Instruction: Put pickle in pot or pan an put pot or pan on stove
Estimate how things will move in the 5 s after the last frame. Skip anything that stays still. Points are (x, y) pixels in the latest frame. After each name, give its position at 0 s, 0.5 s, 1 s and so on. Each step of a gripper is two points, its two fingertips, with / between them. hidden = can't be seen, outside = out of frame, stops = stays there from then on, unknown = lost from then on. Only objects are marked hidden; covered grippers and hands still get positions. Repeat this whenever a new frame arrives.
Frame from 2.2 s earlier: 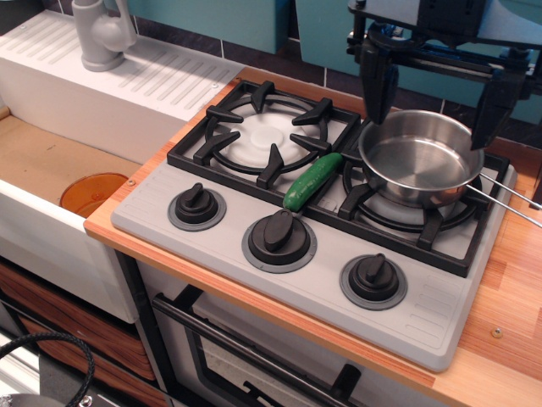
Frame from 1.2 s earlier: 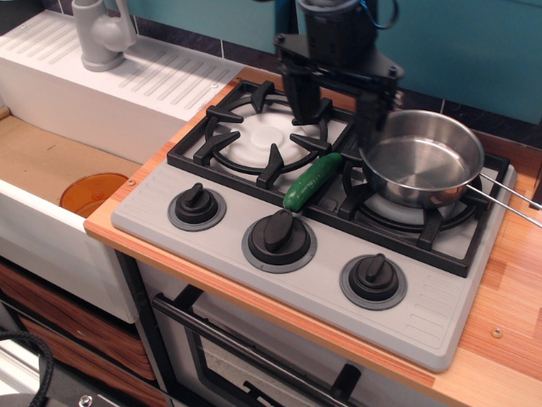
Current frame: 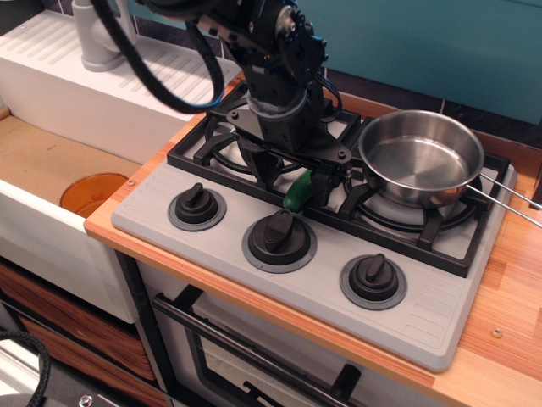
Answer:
green pickle: (313, 181) (321, 190) (318, 180) (338, 142) (408, 109) (453, 94) (459, 108) (449, 133) (440, 151) (434, 163) (434, 163)
black robot gripper: (267, 187)/(320, 207) (302, 202)/(329, 213) (299, 192)/(325, 202) (319, 152)/(349, 162) (385, 124)/(421, 135) (429, 110)/(465, 121) (436, 125)/(471, 135) (431, 141)/(474, 153) (424, 125)/(490, 146) (415, 101)/(501, 131) (403, 86)/(484, 115)

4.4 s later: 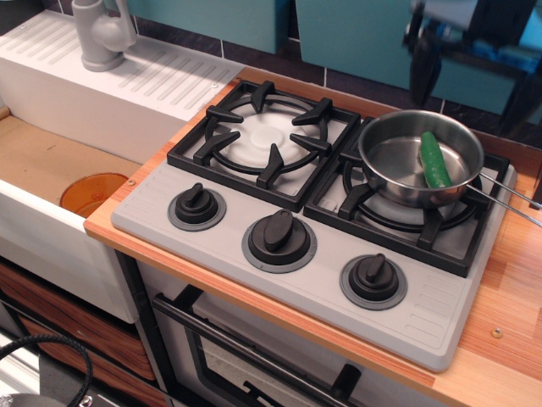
green pickle: (434, 163) (434, 163) (434, 163) (434, 163) (434, 163) (434, 163) (436, 164) (445, 176) (454, 176) (410, 135) (335, 86)
steel pot with wire handle: (423, 159) (423, 159) (423, 159) (423, 159) (423, 159) (423, 159) (425, 161) (434, 171) (442, 167) (396, 124) (317, 75)
black robot gripper: (418, 106)/(506, 136) (404, 86)/(487, 116) (400, 85)/(476, 113) (391, 90)/(461, 116) (365, 117)/(431, 143) (338, 143)/(401, 169) (341, 157)/(386, 176) (356, 163)/(383, 174) (370, 145)/(387, 150) (331, 100)/(348, 103) (262, 58)/(277, 59)

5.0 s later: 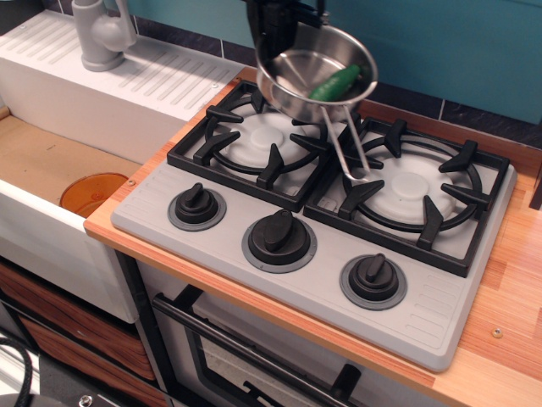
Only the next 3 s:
green pickle: (335, 86) (287, 94) (277, 104) (267, 115) (268, 117) stops
steel pot with wire handle: (317, 75) (271, 86) (264, 99) (256, 112) stops
black robot gripper: (262, 58)/(277, 59) (222, 69)/(240, 73) (210, 75)/(241, 85) (199, 81)/(242, 97) (208, 64)/(257, 82) (231, 47)/(285, 66) (263, 49)/(323, 70)

